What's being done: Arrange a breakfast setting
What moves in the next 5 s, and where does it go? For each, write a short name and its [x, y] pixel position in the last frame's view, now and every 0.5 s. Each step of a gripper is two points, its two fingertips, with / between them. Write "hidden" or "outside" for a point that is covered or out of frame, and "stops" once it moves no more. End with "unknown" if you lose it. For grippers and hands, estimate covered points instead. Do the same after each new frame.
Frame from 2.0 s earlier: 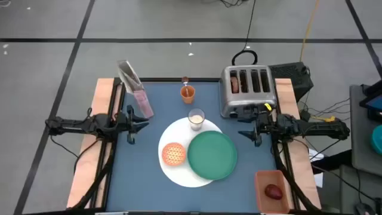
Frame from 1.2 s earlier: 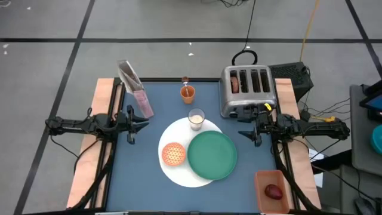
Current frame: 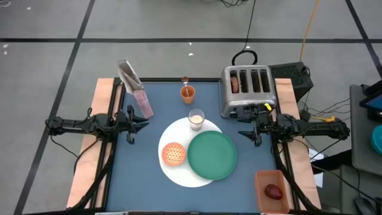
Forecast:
robot's left gripper: [149, 120]/[149, 123] [147, 117]/[147, 120] [137, 109]/[137, 112] [142, 97]/[143, 101] [137, 86]/[143, 96] [133, 85]/[139, 96] [134, 87]/[141, 97] [135, 88]/[141, 98] [135, 88]/[142, 97] [136, 92]/[140, 99] [137, 94]/[138, 96]

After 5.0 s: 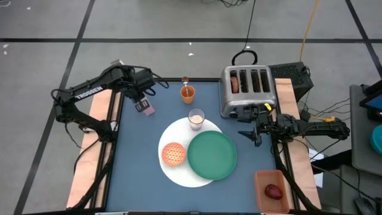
pink cereal box: [134, 88] [135, 88] [141, 88] [149, 91] [153, 96] [155, 110] [165, 123] [176, 135] [188, 142] [196, 132] [201, 125]
robot's left gripper: [137, 94]/[138, 96] [138, 94]/[138, 94] [141, 87]/[141, 87] [144, 87]/[144, 87] [146, 93]/[146, 93] [145, 106]/[145, 106] [152, 129]/[152, 129] [166, 141]/[166, 141] [176, 140]/[176, 140] [185, 127]/[185, 127] [190, 118]/[190, 118]
robot's right gripper: [238, 132]/[237, 122] [238, 132]/[237, 122] [238, 132]/[237, 122] [238, 132]/[237, 122] [238, 132]/[238, 121] [239, 129]/[238, 120] [242, 129]/[238, 122] [241, 122]/[239, 117] [241, 125]/[237, 121] [238, 124]/[234, 122] [236, 125]/[232, 128]

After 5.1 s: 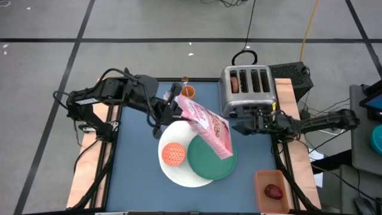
pink cereal box: [202, 124] [204, 123] [205, 123] [207, 123] [209, 123] [209, 122] [210, 120] [212, 119] [214, 119] [212, 119] [211, 118]
robot's left gripper: [190, 117]/[190, 117] [191, 115]/[191, 115] [193, 114]/[193, 114] [199, 113]/[199, 113] [199, 112]/[199, 112] [201, 110]/[201, 110] [202, 110]/[202, 110] [204, 110]/[204, 110] [210, 116]/[210, 116] [204, 125]/[204, 125] [200, 126]/[200, 126]
robot's right gripper: [236, 124]/[232, 128] [232, 120]/[227, 126] [232, 116]/[226, 123] [231, 114]/[224, 120] [227, 117]/[221, 124] [227, 115]/[221, 126] [227, 113]/[221, 125] [229, 111]/[222, 123] [230, 111]/[222, 121] [228, 114]/[222, 121] [227, 117]/[223, 119]

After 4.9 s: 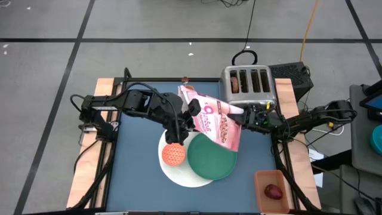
pink cereal box: [211, 118] [211, 116] [211, 116] [211, 116] [206, 126] [205, 128] [202, 136] [199, 137] [196, 137] [195, 133] [196, 133]
robot's left gripper: [201, 126]/[201, 126] [200, 126]/[200, 126] [200, 124]/[198, 129] [187, 122]/[184, 127] [176, 119]/[174, 125] [167, 116]/[165, 122] [157, 110]/[156, 116] [151, 117]/[151, 122] [150, 120]/[150, 125] stops
robot's right gripper: [228, 117]/[223, 119] [227, 117]/[223, 117] [228, 116]/[224, 115] [228, 116]/[224, 114] [227, 116]/[224, 115] [226, 118]/[224, 116] [226, 123]/[223, 119] [225, 125]/[222, 120] [214, 128]/[214, 121] [213, 126]/[213, 118] [213, 126]/[213, 118]

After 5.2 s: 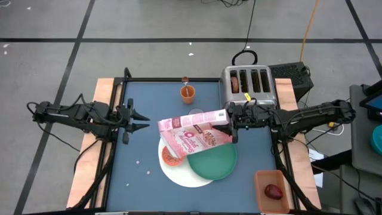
pink cereal box: [196, 133] [196, 132] [196, 133] [196, 132] [196, 132] [195, 132] [194, 128] [194, 118] [196, 106] [199, 97] [202, 92]
robot's left gripper: [150, 120]/[150, 125] [150, 120]/[150, 125] [150, 120]/[150, 125] [150, 120]/[150, 125] [150, 120]/[150, 125] [150, 120]/[150, 125] [144, 113]/[144, 118] [143, 113]/[143, 118] [144, 113]/[144, 118] [147, 107]/[149, 115] [159, 106]/[160, 115]
robot's right gripper: [213, 125]/[213, 118] [213, 125]/[213, 117] [213, 125]/[213, 118] [213, 125]/[213, 117] [213, 126]/[213, 118] [213, 126]/[213, 118] [215, 121]/[214, 113] [218, 111]/[218, 103] [222, 103]/[222, 95] [225, 99]/[225, 91] [233, 95]/[233, 86]

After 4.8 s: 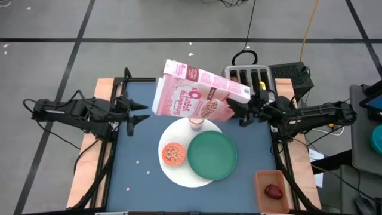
pink cereal box: [201, 93] [203, 91] [205, 88] [206, 87] [206, 88] [206, 88] [206, 89] [205, 89] [207, 85] stops
robot's left gripper: [149, 107]/[150, 115] [173, 111]/[174, 120] [175, 115]/[176, 124] [186, 113]/[187, 122] [187, 109]/[189, 118] [195, 106]/[196, 116] [200, 106]/[200, 115] [200, 106]/[201, 116] [205, 102]/[207, 117] [203, 99]/[205, 114] [205, 98]/[206, 112]
robot's right gripper: [230, 96]/[230, 88] [234, 95]/[234, 86] [238, 95]/[237, 86] [238, 95]/[237, 86] [238, 95]/[237, 86] [237, 96]/[236, 86] [236, 96]/[236, 87] [234, 98]/[233, 89] [234, 98]/[233, 89] [233, 99]/[232, 89] [239, 96]/[238, 87]

